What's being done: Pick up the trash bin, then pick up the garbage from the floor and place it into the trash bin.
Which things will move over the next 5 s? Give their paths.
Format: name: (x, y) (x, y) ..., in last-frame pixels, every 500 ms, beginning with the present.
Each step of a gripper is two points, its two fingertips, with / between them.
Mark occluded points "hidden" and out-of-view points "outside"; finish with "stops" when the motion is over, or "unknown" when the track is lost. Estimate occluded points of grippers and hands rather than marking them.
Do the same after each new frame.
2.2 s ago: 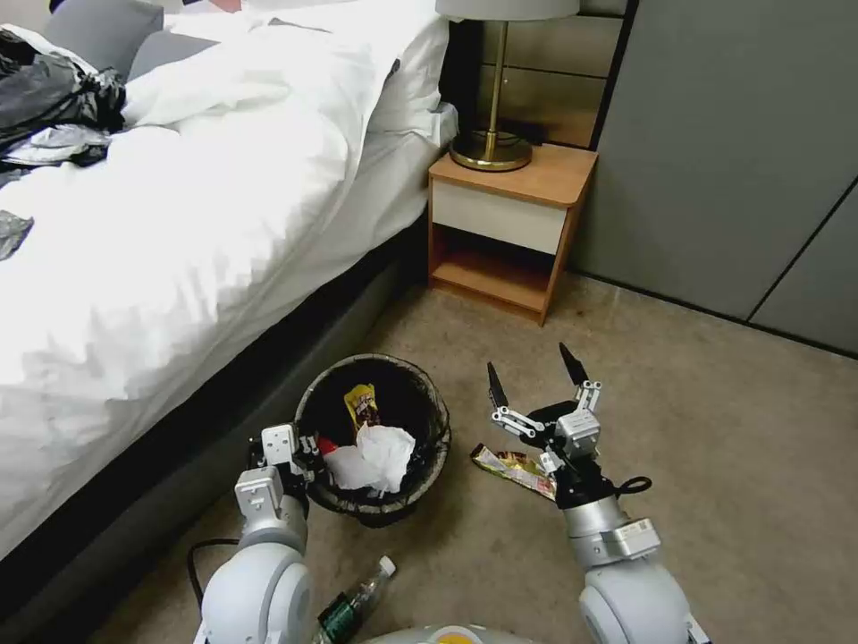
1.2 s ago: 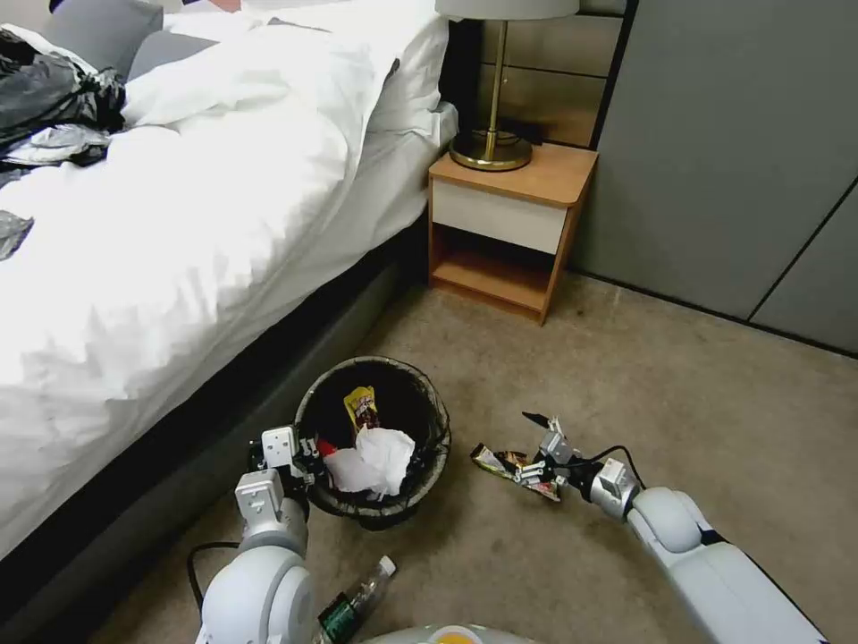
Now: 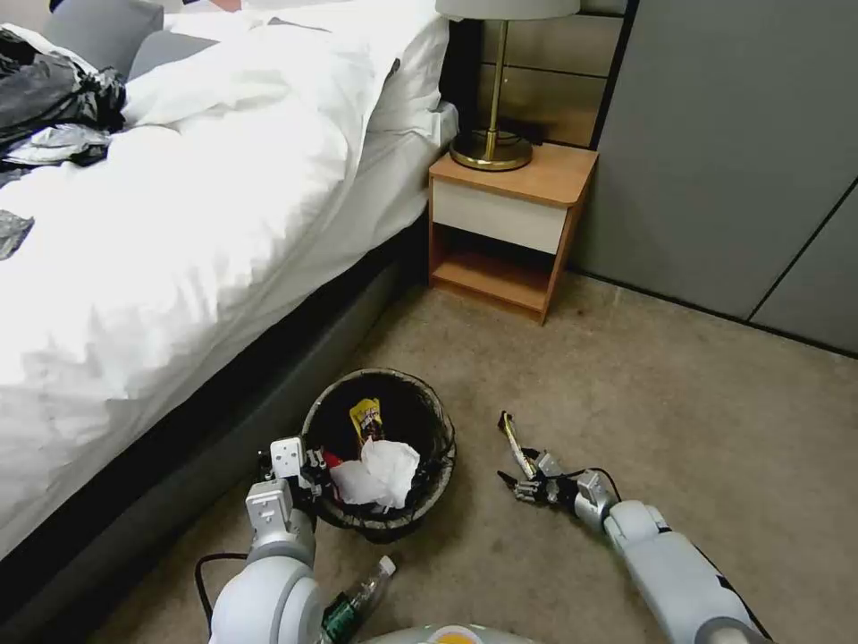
black lined trash bin: (378, 454) (380, 451) (383, 451) (387, 453) (392, 456) (398, 457) (399, 455) (399, 454) (394, 455) (387, 456) (386, 458)
long colorful snack wrapper: (519, 447) (526, 445) (528, 431) (479, 418) (417, 406) (395, 407) (394, 428) (385, 442) (378, 454) (375, 460) (375, 463)
robot's left gripper: (308, 434)/(308, 434) (309, 432)/(309, 432) (311, 431)/(311, 431) (314, 434)/(314, 434) (322, 437)/(322, 437) (328, 436)/(329, 436) (330, 436)/(330, 436) (329, 433)/(330, 433) (325, 437)/(325, 437) (316, 438)/(316, 438) (316, 439)/(316, 439)
robot's right gripper: (522, 452)/(502, 474) (525, 452)/(517, 459) (522, 449)/(522, 449) (503, 362)/(503, 363) (404, 404)/(404, 404) (384, 424)/(384, 424) (396, 410)/(382, 425) (410, 405)/(373, 449) (431, 338)/(374, 389) (547, 324)/(477, 350) (558, 340)/(491, 362)

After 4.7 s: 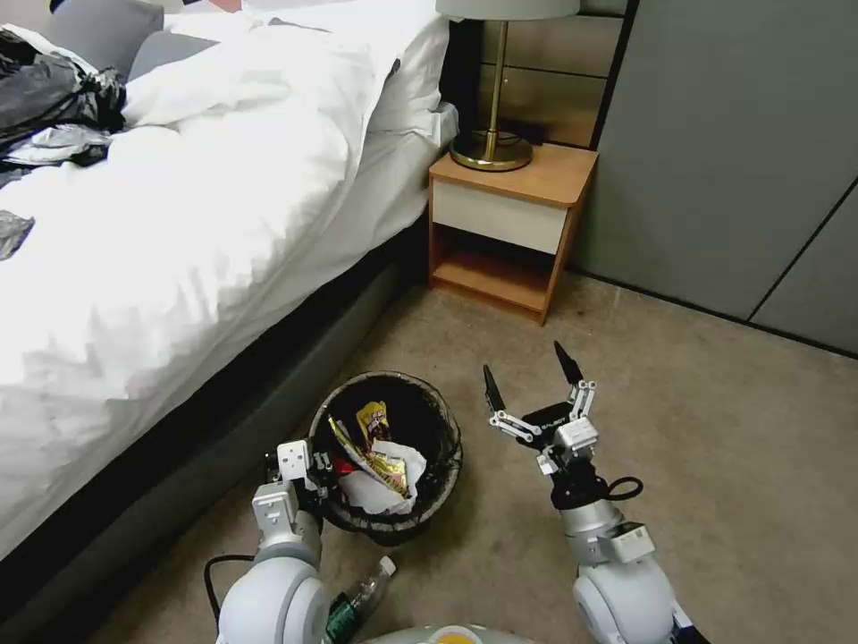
black lined trash bin: (385, 456) (386, 459) (387, 468) (389, 472) (386, 471) (381, 467) (374, 462) (372, 461) (373, 464) (373, 467) (375, 471)
long colorful snack wrapper: (374, 460) (375, 464) (378, 475) (379, 480) (378, 479) (372, 475) (365, 470) (363, 467) (364, 470) (364, 474) (365, 478)
plastic bottle with green label: (351, 608) (365, 602) (406, 586) (460, 585) (467, 586) stops
robot's left gripper: (316, 437)/(316, 437) (316, 441)/(316, 441) (316, 449)/(317, 449) (318, 452)/(318, 452) (317, 451)/(317, 451) (311, 447)/(311, 447) (299, 441)/(299, 441) (300, 444)/(300, 444) (302, 447)/(302, 447) stops
robot's right gripper: (555, 344)/(487, 368) (555, 336)/(489, 358) (553, 327)/(487, 350) (551, 325)/(484, 347) (550, 323)/(483, 346) (549, 318)/(484, 340) (512, 357)/(474, 398) (504, 402)/(483, 446) (496, 398)/(474, 436) (504, 388)/(479, 421) (501, 378)/(472, 405)

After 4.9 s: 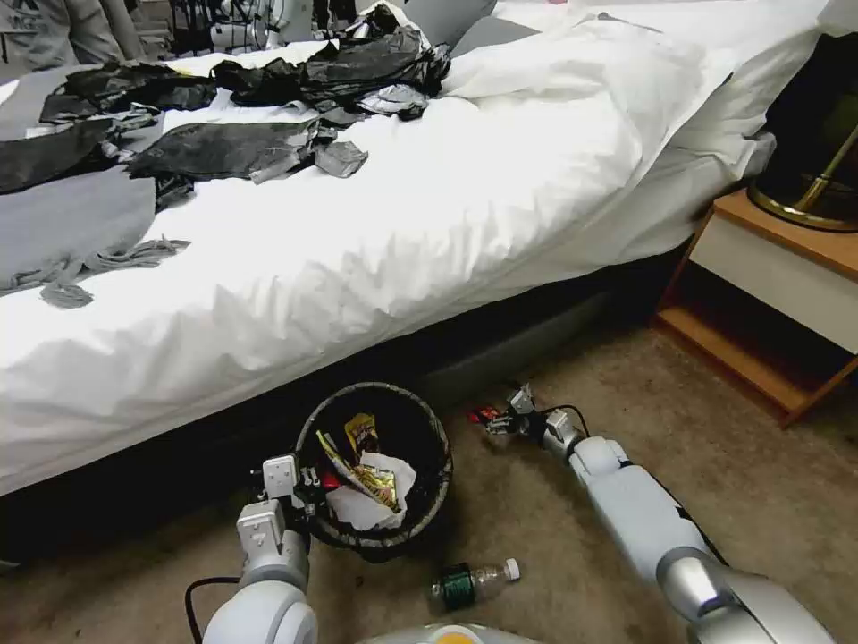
small red wrapper: (484, 415) (484, 415) (484, 415) (484, 415) (483, 415) (482, 415) (481, 415) (484, 415) (491, 406) (526, 383) (516, 382)
robot's left gripper: (302, 452)/(302, 452) (305, 457)/(306, 457) (306, 461)/(307, 461) (307, 465)/(307, 465) (309, 468)/(309, 468) (310, 469)/(310, 469) (312, 469)/(312, 469) (312, 469)/(312, 469) (310, 465)/(310, 465) (311, 464)/(311, 464) (319, 465)/(319, 465)
robot's right gripper: (501, 379)/(473, 408) (498, 381)/(467, 404) (490, 391)/(457, 411) (502, 403)/(468, 417) (503, 403)/(469, 416) (492, 407)/(474, 414) (494, 413)/(490, 415) (493, 414)/(492, 414) (500, 399)/(499, 399) (542, 390)/(542, 390) (541, 364)/(541, 364)

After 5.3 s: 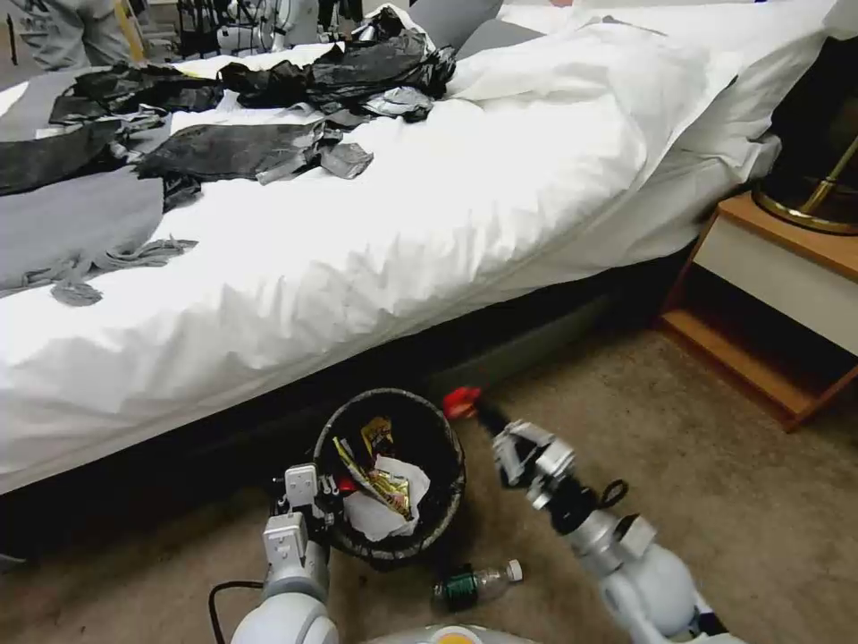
black lined trash bin: (389, 478) (397, 482) (401, 487) (402, 488) (391, 489) (375, 490) (369, 489) (368, 488) (367, 488) (363, 487) (354, 480)
long colorful snack wrapper: (379, 484) (386, 486) (393, 489) (393, 491) (380, 492) (364, 492) (358, 492) (356, 490) (355, 491) (351, 487) (343, 483)
small red wrapper: (463, 402) (390, 449) (410, 454) (436, 468) hidden hidden hidden hidden hidden hidden hidden
plastic bottle with green label: (471, 586) (471, 586) (471, 586) (471, 586) (471, 586) (471, 586) (471, 585) (471, 566) (470, 518) stops
robot's left gripper: (324, 467)/(324, 467) (332, 472)/(332, 472) (338, 477)/(338, 477) (337, 476)/(337, 476) (326, 478)/(326, 478) (299, 480)/(299, 480) (297, 480)/(297, 480) (297, 480)/(297, 479) (296, 478)/(296, 478) (290, 474)/(291, 474) (265, 471)/(266, 471)
robot's right gripper: (458, 414)/(458, 414) (404, 447)/(404, 448) (412, 437)/(406, 445) (427, 423)/(399, 457) (451, 373)/(401, 425) (553, 346)/(491, 374) (562, 382)/(500, 398) (562, 378)/(500, 395) (561, 371)/(499, 388) (559, 352)/(497, 376) (511, 387)/(486, 439)

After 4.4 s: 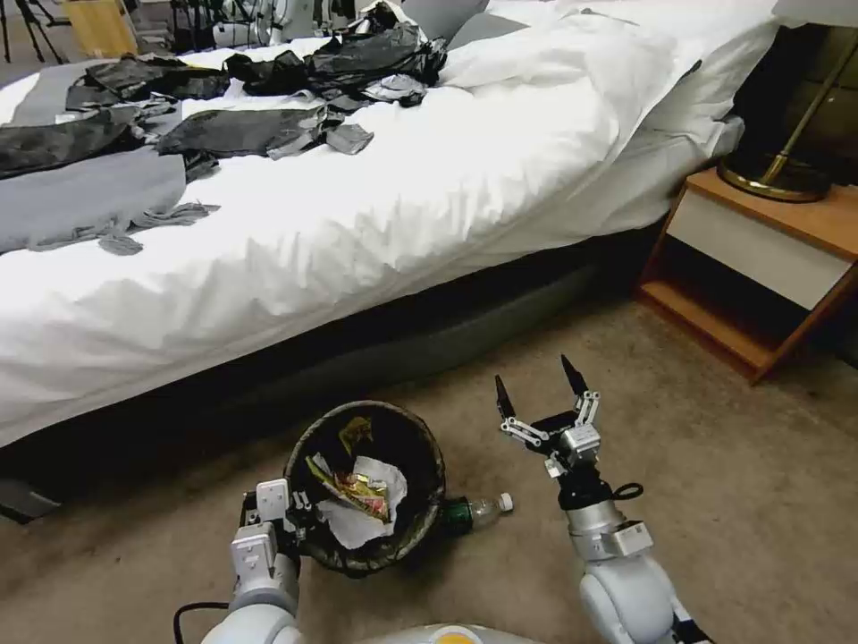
black lined trash bin: (365, 488) (356, 482) (346, 475) (350, 475) (357, 476) (365, 477) (366, 477) (364, 475) (367, 475) (374, 480) (382, 482)
long colorful snack wrapper: (353, 488) (345, 483) (337, 479) (341, 479) (347, 480) (354, 481) (355, 480) (354, 477) (358, 478) (366, 482) (373, 484)
plastic bottle with green label: (469, 514) (469, 514) (469, 514) (469, 513) (469, 512) (469, 511) (475, 506) (509, 460) (502, 409) (411, 423) (373, 434)
robot's left gripper: (294, 475)/(294, 475) (267, 472)/(267, 472) (270, 465)/(270, 465) (287, 463)/(287, 463) (293, 469)/(293, 469) (295, 465)/(295, 465) (295, 465)/(295, 465) (291, 460)/(292, 460) (296, 461)/(296, 461) (307, 464)/(308, 464) (315, 466)/(315, 466)
robot's right gripper: (562, 358)/(499, 379) (518, 370)/(484, 419) (485, 462)/(481, 521) (468, 497)/(470, 557) (466, 486)/(462, 539) (468, 499)/(464, 528) (473, 500)/(470, 512) (508, 467)/(502, 477) (547, 371)/(538, 380) (422, 401)/(411, 416) (388, 426)/(378, 440)

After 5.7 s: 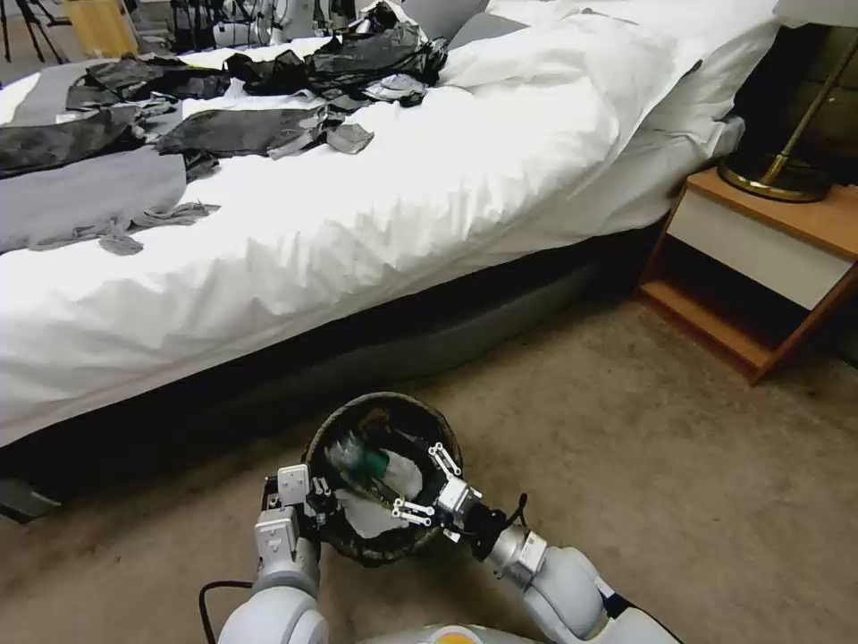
robot's right gripper: (399, 435)/(369, 476) (399, 425)/(354, 492) (507, 328)/(432, 370) (556, 376)/(488, 394) (565, 377)/(499, 390) (563, 369)/(497, 382) (557, 361)/(491, 375) stops

